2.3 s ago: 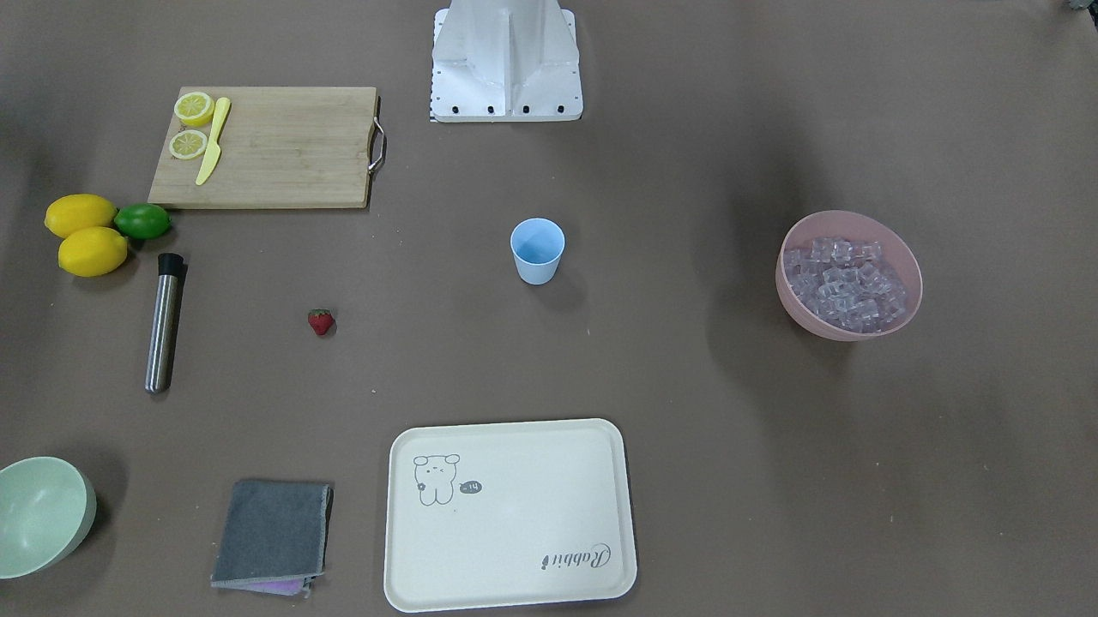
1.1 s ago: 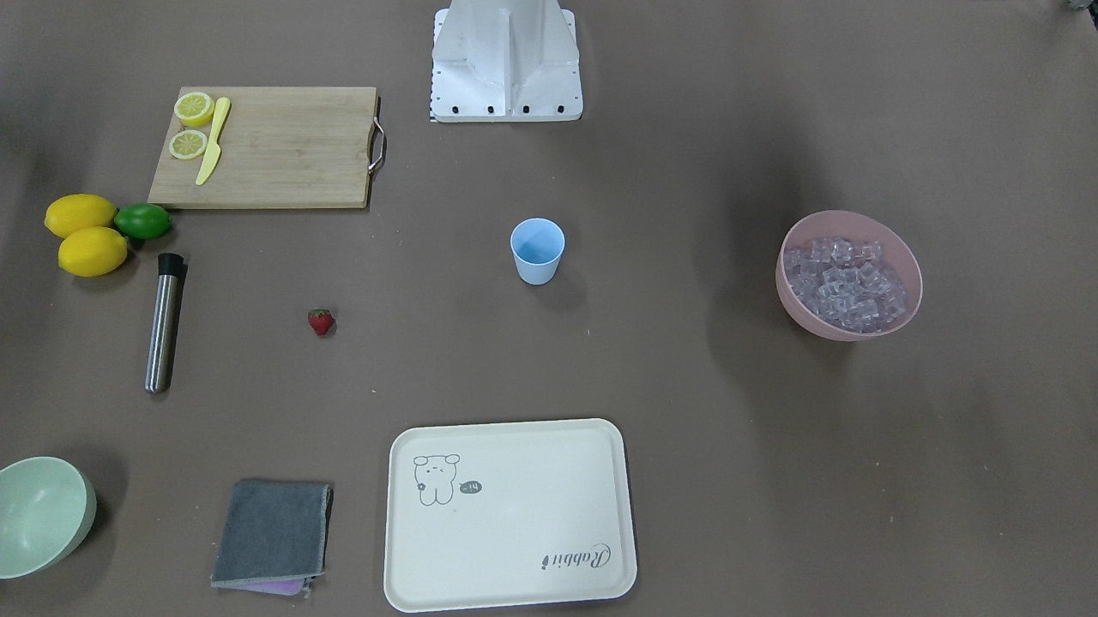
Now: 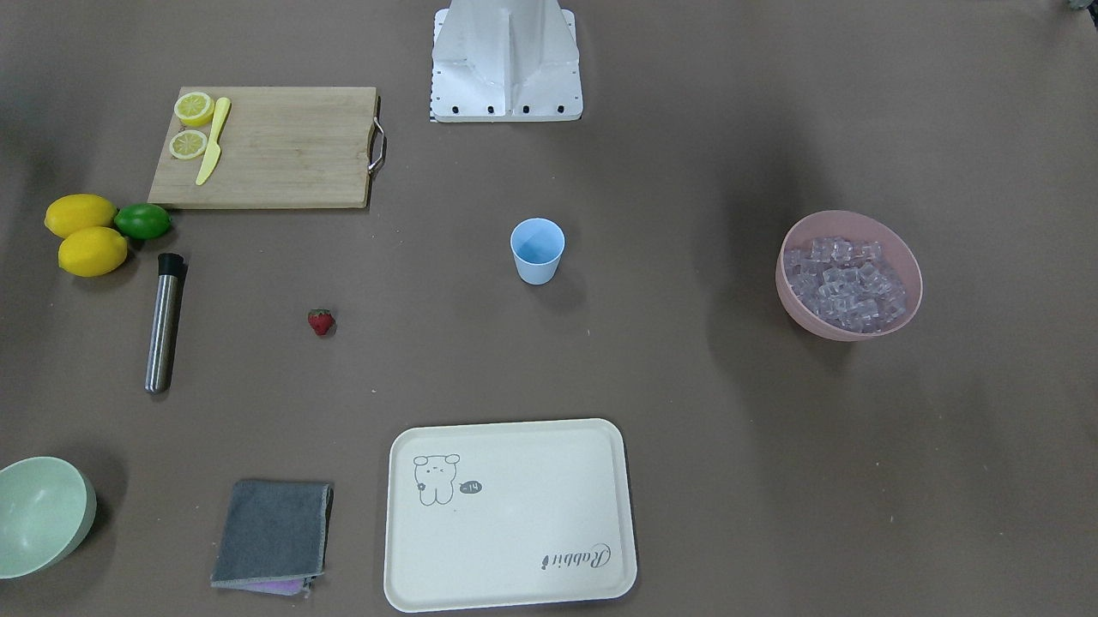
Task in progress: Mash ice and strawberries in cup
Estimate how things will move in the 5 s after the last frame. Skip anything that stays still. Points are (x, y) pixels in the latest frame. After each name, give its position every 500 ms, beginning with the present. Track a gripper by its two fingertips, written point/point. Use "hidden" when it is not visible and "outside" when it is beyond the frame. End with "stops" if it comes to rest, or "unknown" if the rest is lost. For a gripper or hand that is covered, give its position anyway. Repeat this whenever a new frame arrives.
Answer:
robot's left gripper: outside outside outside outside (1065, 226)/(994, 206) (969, 239)/(909, 213) (911, 238)/(863, 215) (881, 241)/(844, 223) (871, 252)/(836, 235) (864, 253)/(830, 237) (862, 253)/(830, 239)

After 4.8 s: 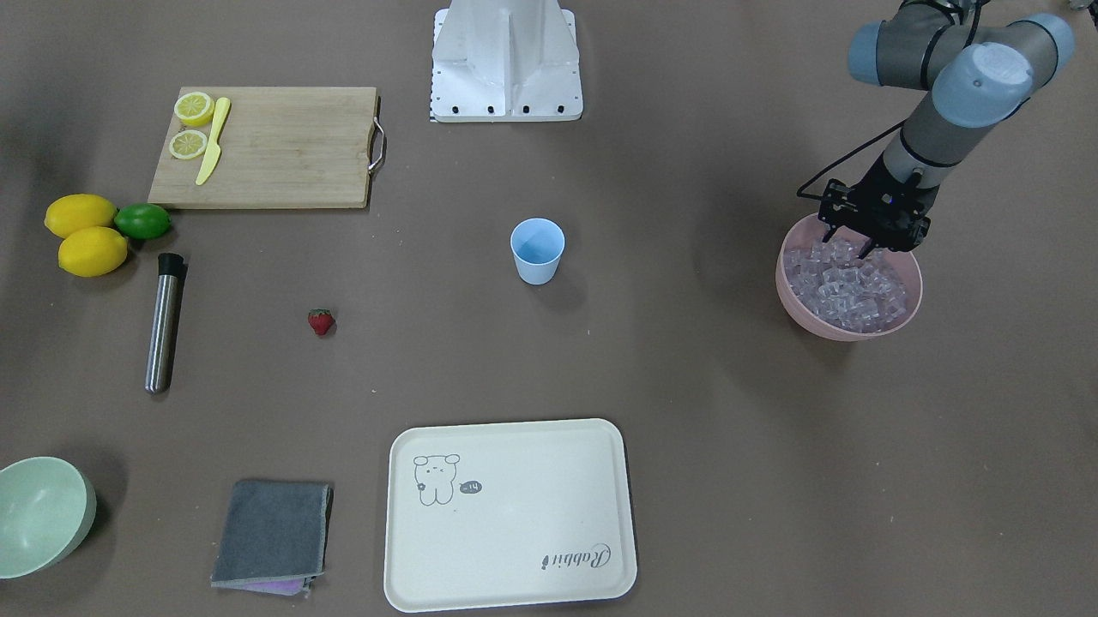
clear ice cube: (842, 252) (845, 251) (848, 249) (801, 246) (712, 243) (633, 243) (573, 252) (539, 257) stops
robot's left gripper: (862, 253)/(829, 238) (861, 254)/(831, 241) (853, 251)/(838, 244) (865, 246)/(849, 239) (767, 243)/(750, 239) (629, 238)/(611, 236) (566, 233)/(549, 231) (572, 234)/(524, 227) (651, 244)/(591, 235) (795, 255)/(735, 243) (880, 251)/(823, 240)

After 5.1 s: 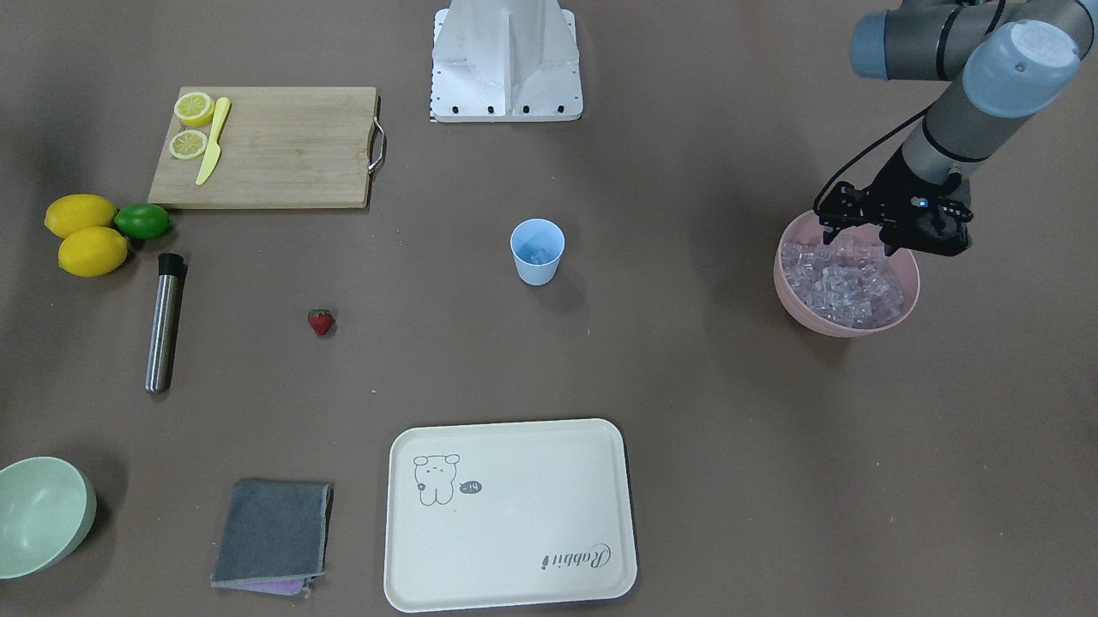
clear ice cube: (873, 254) (873, 254) (873, 254) (873, 254) (872, 255) (872, 255) (841, 249) (803, 242) (724, 231) (596, 222) (569, 238)
robot's left gripper: (885, 250)/(828, 239) (905, 255)/(852, 233) (918, 266)/(866, 240) (898, 264)/(852, 238) (898, 261)/(859, 237) (891, 260)/(863, 243) (883, 256)/(870, 249) (873, 246)/(859, 239) (721, 234)/(706, 229) (588, 220)/(573, 216) (557, 223)/(542, 220)

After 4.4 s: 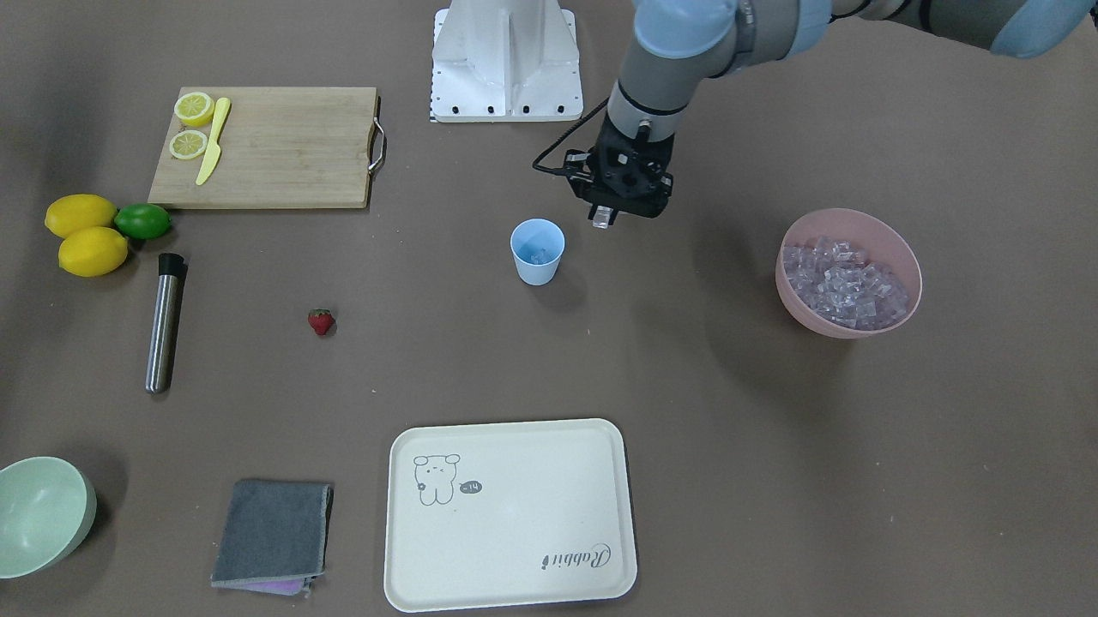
clear ice cube: (602, 218) (575, 234) (548, 251) (535, 259) stops
robot's left gripper: (609, 219)/(594, 215) (561, 223)/(546, 220) (554, 224)/(528, 219) (585, 220)/(533, 210) (707, 241)/(652, 234) (816, 273)/(765, 270) (867, 288)/(828, 284) (873, 295)/(833, 291) (870, 292)/(829, 291) (863, 292)/(822, 292) (861, 302)/(823, 301)

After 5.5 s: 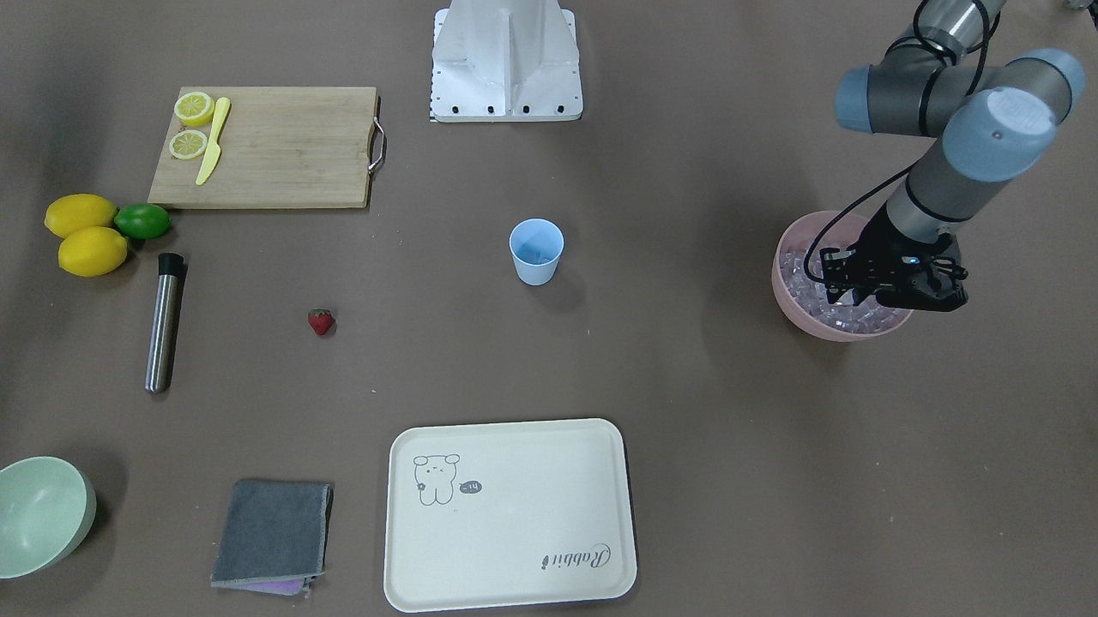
clear ice cube: (844, 298) (741, 271) (637, 243) (592, 244) (561, 252) (540, 257) stops
red strawberry: (321, 322) (321, 322) (321, 322) (321, 322) (321, 322) (321, 322) (321, 322) (321, 322) (341, 312) (401, 283) (462, 253)
robot's left gripper: (853, 299)/(833, 297) (816, 283)/(796, 281) (656, 250)/(637, 250) (563, 225)/(544, 225) (560, 226)/(528, 224) (617, 229)/(556, 224) (727, 229)/(665, 221) (751, 222)/(689, 214) (752, 222)/(691, 215) (790, 231)/(727, 221) (918, 243)/(852, 229)
robot's right gripper: outside outside outside outside (40, 233)/outside (244, 251)/(182, 271) (341, 283)/(286, 296) (349, 317)/(302, 326) (337, 325)/(309, 330) (366, 313)/(344, 317) (459, 268)/(436, 273)

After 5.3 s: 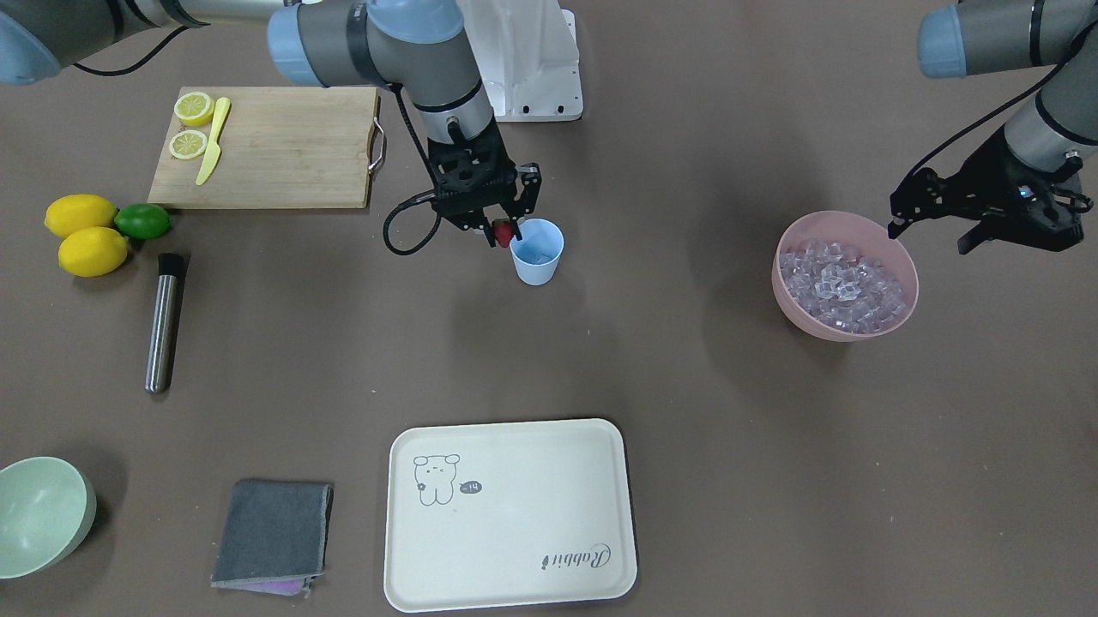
red strawberry: (503, 233) (527, 232) (531, 245) (528, 255) stops
robot's left gripper: (959, 247)/(894, 233) (965, 247)/(900, 233) (966, 245)/(901, 231) (983, 243)/(917, 228) (1000, 236)/(934, 220) stops
robot's right gripper: (517, 239)/(496, 244) (544, 234)/(523, 240) (563, 234)/(516, 244) (501, 252)/(436, 265) (316, 310)/(247, 318) (220, 358)/(150, 363) (181, 367)/(114, 371) (168, 368)/(114, 371) (178, 367)/(132, 369) (177, 365)/(141, 366) (174, 363)/(155, 365)

